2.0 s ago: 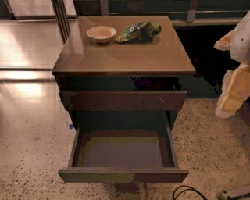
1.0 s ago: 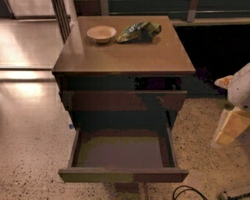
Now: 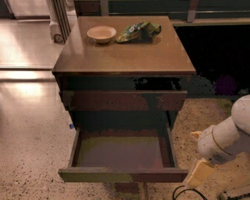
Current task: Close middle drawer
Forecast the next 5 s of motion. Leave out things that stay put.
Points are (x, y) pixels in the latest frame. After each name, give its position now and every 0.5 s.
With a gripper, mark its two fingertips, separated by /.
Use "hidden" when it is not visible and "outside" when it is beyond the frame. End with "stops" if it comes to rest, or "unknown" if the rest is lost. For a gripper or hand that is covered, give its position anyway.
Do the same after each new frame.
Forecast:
robot gripper: (191, 134)/(186, 186) (184, 157)/(184, 175) (182, 165)/(184, 171) (182, 167)/(183, 172) (174, 173)/(174, 177) (161, 180)/(162, 184) (151, 186)/(152, 189) (150, 187)/(151, 190) (149, 189)/(150, 193) (148, 187)/(149, 191) (148, 185)/(148, 189)

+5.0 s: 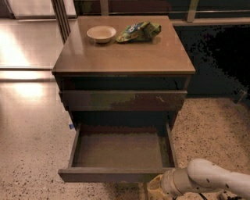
dark gray drawer: (123, 152) (123, 151) (123, 149) (124, 148) (124, 146) (124, 145) (124, 142) (124, 138) (124, 135) (124, 134) (124, 131)
robot gripper: (148, 185)/(148, 189) (147, 180)/(148, 184) (147, 175)/(147, 179) (146, 171)/(147, 175) (146, 169)/(147, 172) (146, 167)/(147, 170) (147, 163)/(148, 166) (148, 158)/(148, 162) (148, 154)/(148, 157) (148, 151)/(148, 154) (147, 146)/(148, 149)

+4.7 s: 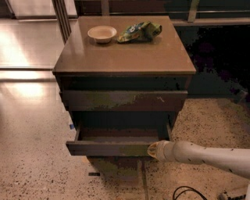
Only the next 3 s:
dark gray drawer: (124, 134) (124, 130) (124, 127) (124, 125) (124, 124) (124, 122) (124, 120)
robot gripper: (148, 149)/(148, 152) (147, 144)/(148, 147) (147, 140)/(147, 143) (146, 137)/(147, 140) (146, 135)/(146, 138) (145, 132)/(145, 135) (144, 128)/(145, 130)

